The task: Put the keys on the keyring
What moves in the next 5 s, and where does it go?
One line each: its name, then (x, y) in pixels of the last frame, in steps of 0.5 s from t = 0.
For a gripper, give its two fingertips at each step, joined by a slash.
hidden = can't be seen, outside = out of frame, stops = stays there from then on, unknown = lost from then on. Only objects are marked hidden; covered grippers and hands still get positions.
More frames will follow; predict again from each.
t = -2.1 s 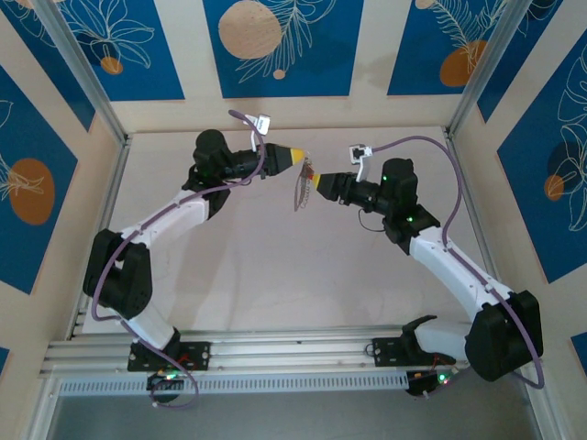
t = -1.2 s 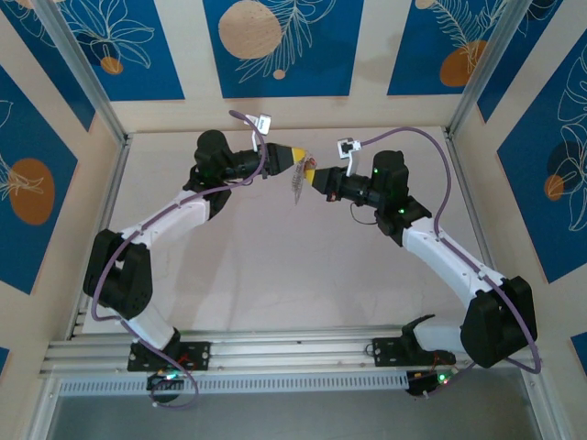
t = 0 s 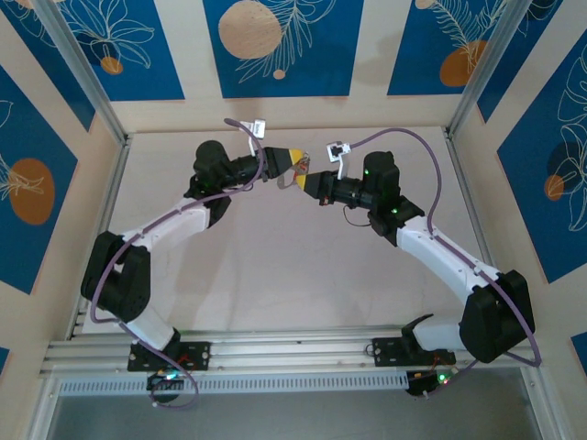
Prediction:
metal keyring holder: (291, 174) (287, 176) (286, 175) (291, 175) (297, 177) (303, 179) stops
key with red tag: (302, 168) (300, 168) (300, 168) (303, 168) (307, 168) (310, 169) (312, 168) (312, 167) (313, 166) (314, 164) (308, 166)
robot's left gripper: (302, 154)/(302, 154) (303, 155)/(303, 155) (302, 151)/(302, 151) (306, 154)/(306, 154) (307, 153)/(307, 153) (305, 154)/(305, 154) (304, 153)/(304, 153) (304, 152)/(304, 152) (303, 151)/(303, 151) (302, 153)/(304, 153) (291, 146)/(293, 146)
robot's right gripper: (298, 179)/(298, 179) (300, 177)/(300, 177) (297, 175)/(297, 175) (305, 176)/(308, 176) (327, 175)/(335, 175) (324, 150)/(328, 153) (313, 145)/(316, 148) stops

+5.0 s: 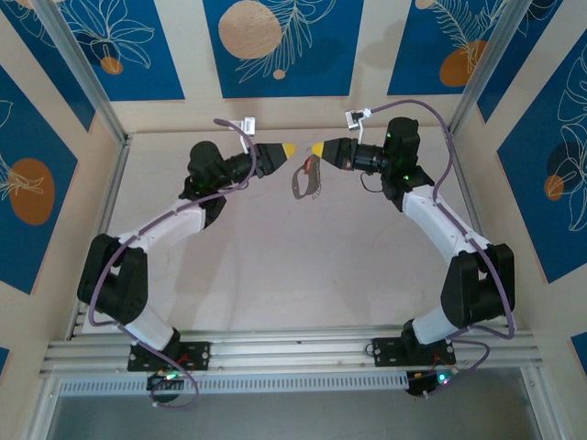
metal keyring holder: (306, 178) (305, 180) (305, 181) (315, 243) (316, 244) (316, 244) stops
key with red tag: (308, 166) (311, 171) (314, 172) (342, 246) (344, 247) (344, 247) (343, 247) (340, 246) (340, 246) hidden hidden
robot's left gripper: (291, 146)/(293, 147) (298, 155)/(300, 155) (302, 153)/(303, 153) (304, 160)/(304, 160) (295, 171)/(298, 171) (293, 185)/(298, 185) (295, 187)/(300, 187) stops
robot's right gripper: (312, 148)/(312, 148) (310, 151)/(310, 151) (307, 151)/(307, 151) (310, 155)/(310, 155) (327, 203)/(337, 211) (334, 243)/(349, 253) (334, 242)/(346, 250) (332, 227)/(333, 228) (331, 231)/(343, 238) (329, 249)/(341, 253) (326, 243)/(337, 245)

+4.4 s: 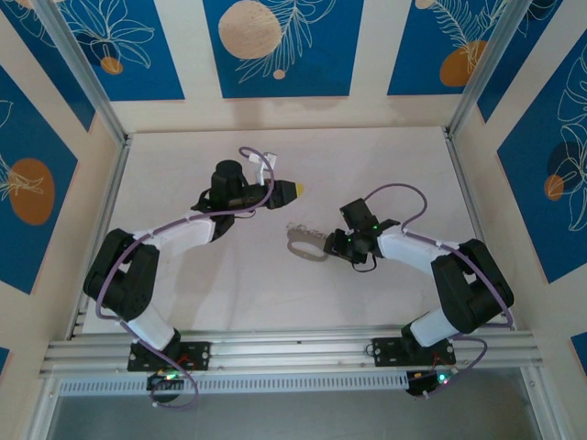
metal keyring holder: (311, 243) (311, 243) (311, 244) (310, 244) (307, 245) (309, 239) (313, 228) (304, 232) (292, 239) stops
key with red tag: hidden hidden hidden hidden hidden hidden (334, 225) (329, 223) (329, 243) stops
robot's right gripper: (329, 249)/(341, 253) (325, 243)/(337, 246) (331, 245)/(337, 246) (331, 247)/(337, 248) (334, 246)/(334, 246) (332, 227)/(333, 227) (332, 214)/(333, 214) (327, 221)/(327, 221) (318, 234)/(318, 234) (314, 225)/(323, 228) (318, 234)/(329, 236)

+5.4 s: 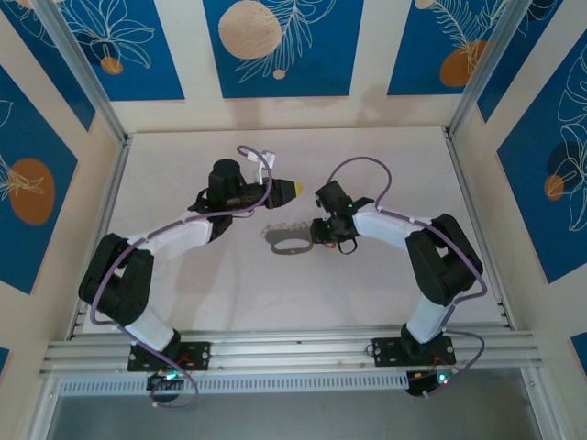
key with red tag: (329, 244) (330, 241) (330, 239) (329, 235) (324, 227) (321, 222) (333, 231) stops
robot's left gripper: (297, 187)/(302, 188) (297, 187)/(302, 188) (298, 187)/(303, 188) (298, 187)/(303, 188) (298, 187)/(303, 188) (298, 187)/(303, 188) (298, 187)/(303, 188) (299, 197)/(305, 197) (320, 230)/(328, 233) stops
robot's right gripper: (316, 236)/(327, 235) (319, 238)/(328, 236) (317, 233)/(325, 230) (318, 228)/(319, 228) (320, 224)/(321, 224) (322, 216)/(323, 216) (321, 201)/(322, 201) (329, 220)/(344, 225) (346, 222)/(367, 232) stops

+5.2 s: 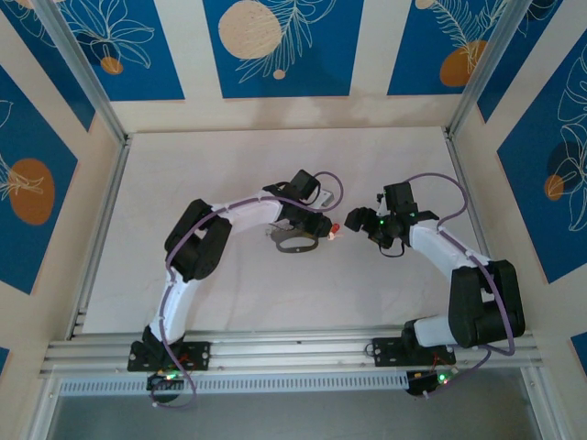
metal keyring holder: (296, 237) (296, 237) (299, 237) (301, 237) (302, 238) (304, 238) (307, 237) (311, 236) (337, 206) (305, 196) (300, 190)
key with red tag: (335, 231) (335, 232) (338, 235) (339, 236) (341, 239) (343, 241) (340, 235) (337, 228) (335, 193) (320, 179) (316, 173)
robot's left gripper: (319, 228)/(328, 232) (319, 229)/(328, 233) (324, 233)/(330, 236) (326, 234)/(332, 237) (332, 237)/(333, 238) (331, 236)/(333, 237) (334, 238)/(334, 238) (336, 223)/(336, 223) (325, 190)/(325, 190) (313, 171)/(313, 171) (311, 162)/(311, 162)
robot's right gripper: (349, 224)/(369, 235) (349, 223)/(368, 234) (349, 221)/(368, 232) (349, 222)/(368, 233) (349, 222)/(368, 234) (349, 223)/(368, 234) (349, 223)/(368, 234) (349, 218)/(368, 229) (356, 187)/(373, 199) (346, 170)/(355, 176) (341, 163)/(346, 165)

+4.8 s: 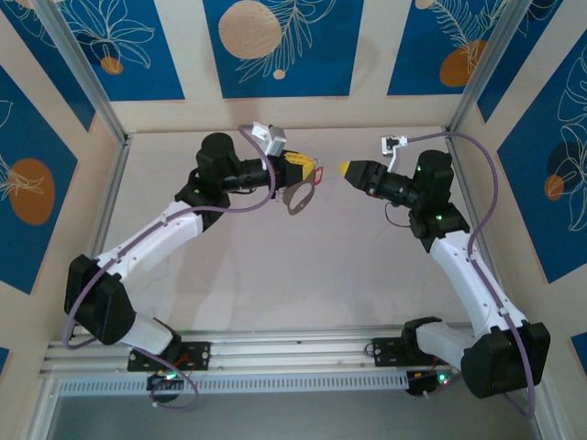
metal keyring holder: (297, 192) (305, 186) (314, 180) (302, 179) (296, 178) (307, 181) (306, 188) (307, 190) (310, 190) (312, 190) (315, 188)
key with red tag: (317, 175) (314, 169) (312, 164) (306, 162) (303, 162) (309, 166) (314, 173) (318, 175) stops
robot's left gripper: (312, 164)/(312, 164) (310, 161)/(310, 161) (303, 152)/(304, 152) (297, 152)/(298, 152) (299, 152)/(299, 152) (303, 155)/(303, 155) (310, 164)/(310, 164) stops
robot's right gripper: (340, 166)/(347, 169) (337, 166)/(343, 167) (326, 174)/(333, 175) (306, 188)/(318, 184) (304, 184)/(320, 182) (335, 175)/(345, 174) (335, 165)/(340, 164) (326, 168)/(329, 165) (321, 168)/(323, 165) stops

